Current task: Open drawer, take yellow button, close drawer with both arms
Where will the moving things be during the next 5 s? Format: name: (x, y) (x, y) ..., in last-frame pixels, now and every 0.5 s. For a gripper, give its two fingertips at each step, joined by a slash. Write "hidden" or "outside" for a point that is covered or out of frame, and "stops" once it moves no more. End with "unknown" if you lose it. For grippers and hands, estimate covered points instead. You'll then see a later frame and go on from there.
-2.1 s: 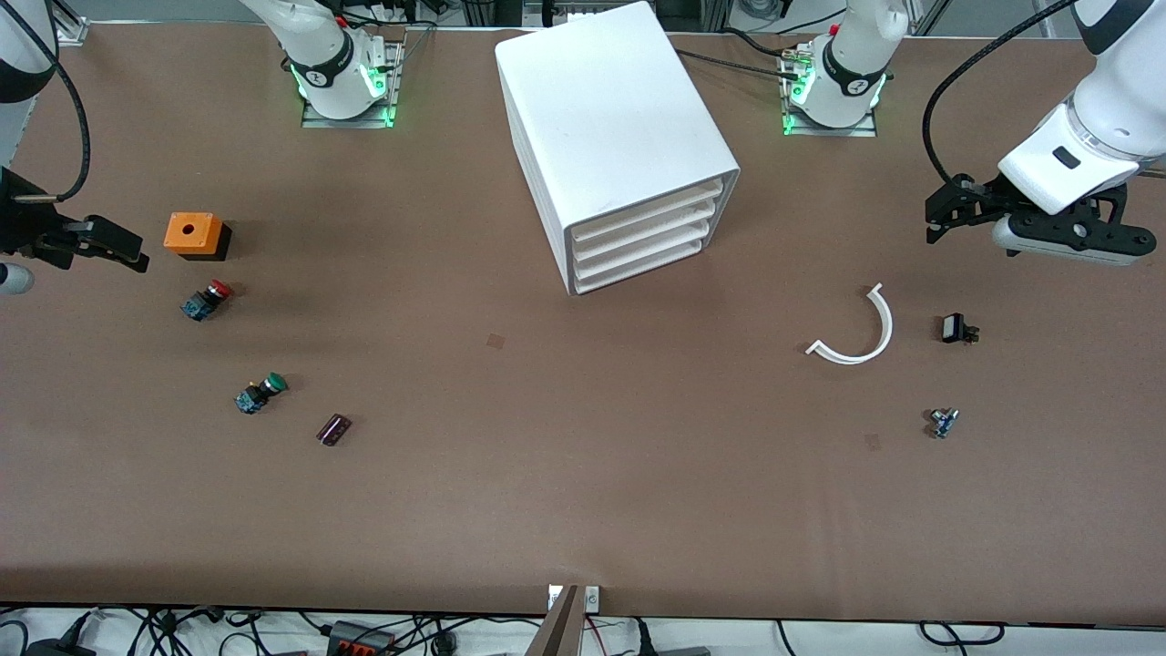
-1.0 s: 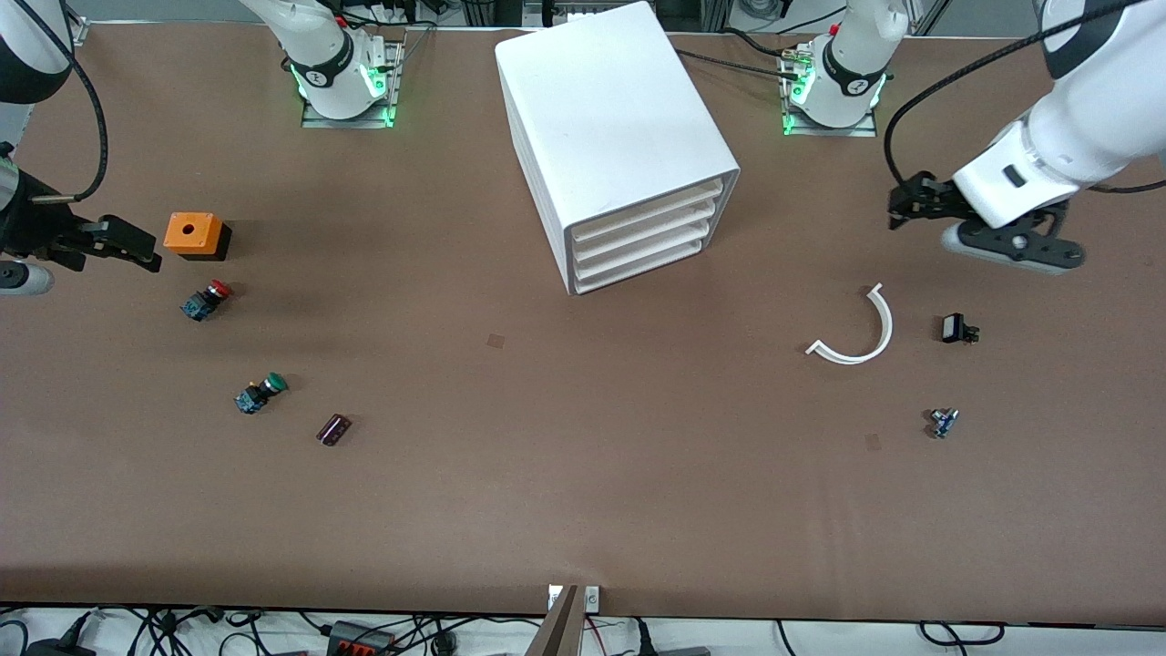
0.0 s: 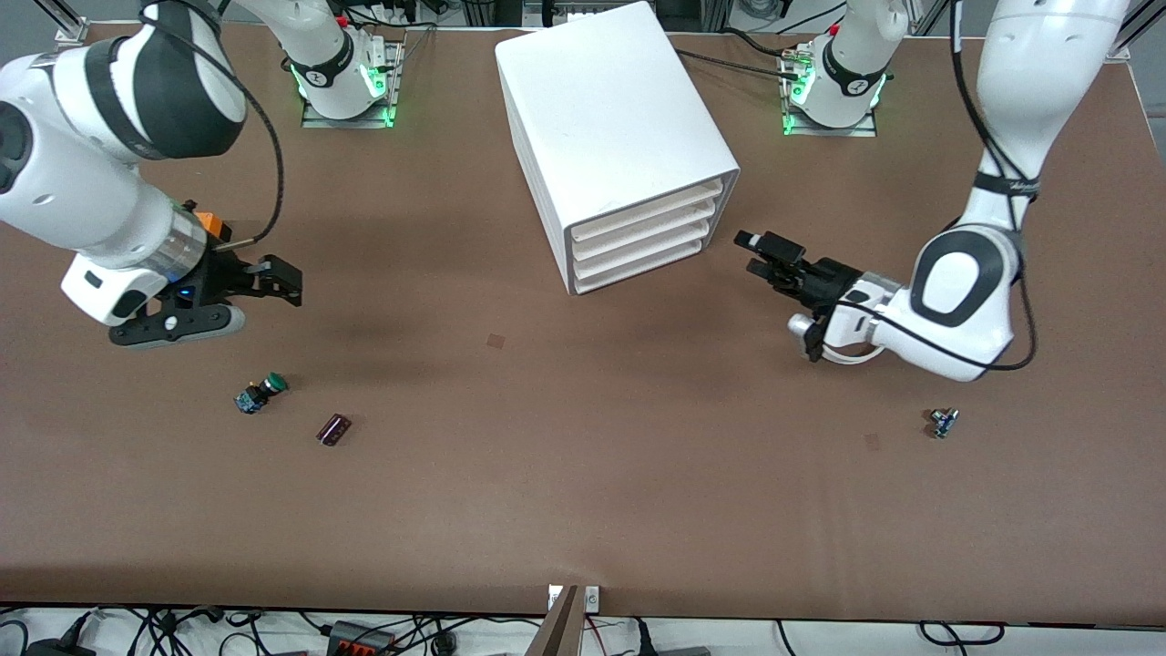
white cabinet drawer: (647, 202) (647, 202) (647, 202) (649, 208) (657, 226) (669, 244) stops
yellow push button: hidden hidden hidden hidden (650, 219) (661, 242) (661, 242) (661, 242) (661, 242) hidden hidden
robot's left gripper: (736, 237)/(747, 263) (698, 220)/(696, 244) (678, 197)/(673, 215) (669, 198)/(668, 203) (695, 238)/(695, 243) (707, 264)/(706, 269) (736, 279)/(741, 301) (787, 287)/(812, 303) (815, 293)/(871, 305) (844, 313)/(903, 321) (846, 319)/(906, 326)
robot's right gripper: (231, 312)/(295, 302) (333, 319)/(397, 307) (397, 317)/(459, 301) (450, 315)/(511, 296) (483, 321)/(545, 301) (533, 323)/(594, 301) (591, 298)/(650, 278) (628, 282)/(683, 264) (638, 275)/(681, 263) (644, 275)/(676, 266) (652, 269)/(677, 262)

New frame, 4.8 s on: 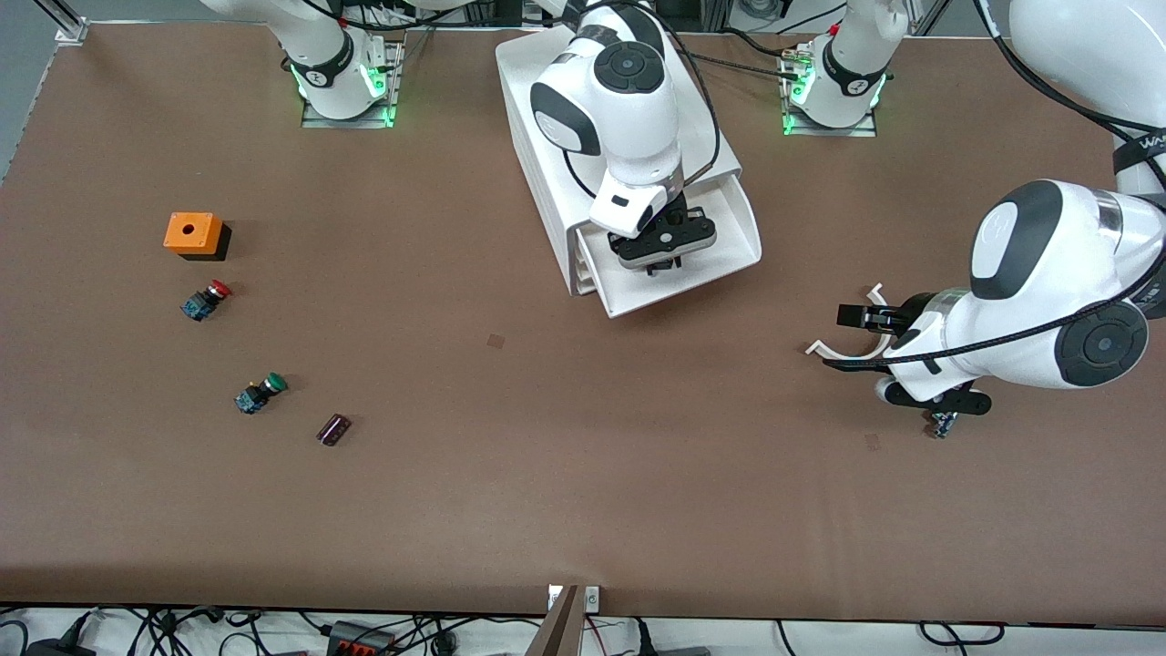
white cabinet drawer: (669, 244) (669, 244) (669, 244) (669, 244) (669, 244) (662, 232) (654, 217) (647, 202) stops
yellow push button: hidden hidden hidden (446, 339) (401, 339) stops
robot's left gripper: (844, 315)/(904, 322) (848, 330)/(909, 332) (828, 358)/(888, 350) (736, 365)/(789, 351) (682, 327)/(733, 313) (653, 285)/(704, 273) (636, 251)/(688, 242) (629, 235)/(681, 229) (658, 264)/(712, 258) (783, 306)/(847, 304) (922, 274)/(995, 282)
robot's right gripper: (650, 273)/(675, 266) (649, 265)/(675, 258) (555, 320)/(585, 318) (433, 373)/(460, 368) (383, 369)/(408, 365) (375, 364)/(398, 360) (383, 364)/(404, 356) (383, 366)/(405, 357) (356, 380)/(404, 364) (312, 383)/(367, 370) (210, 351)/(275, 344)

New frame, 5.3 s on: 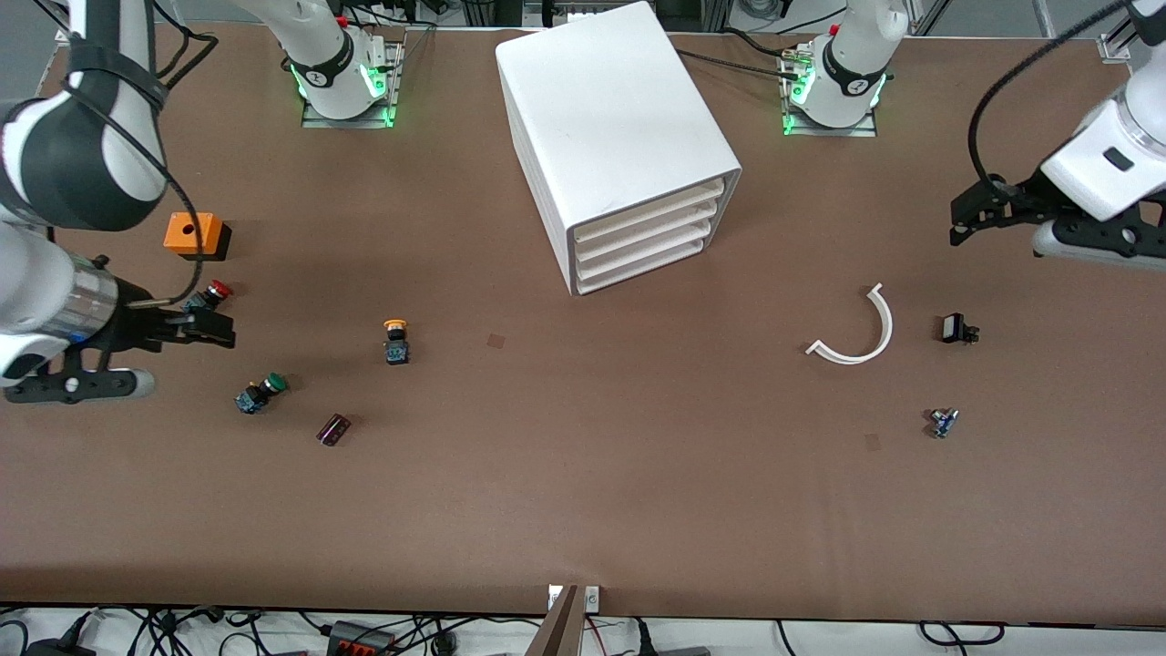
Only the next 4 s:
robot's right gripper: (161, 345)/(229, 341) (87, 332)/(155, 339) (18, 306)/(87, 317) (34, 293)/(106, 301) (55, 263)/(126, 269) (61, 257)/(131, 264) stops

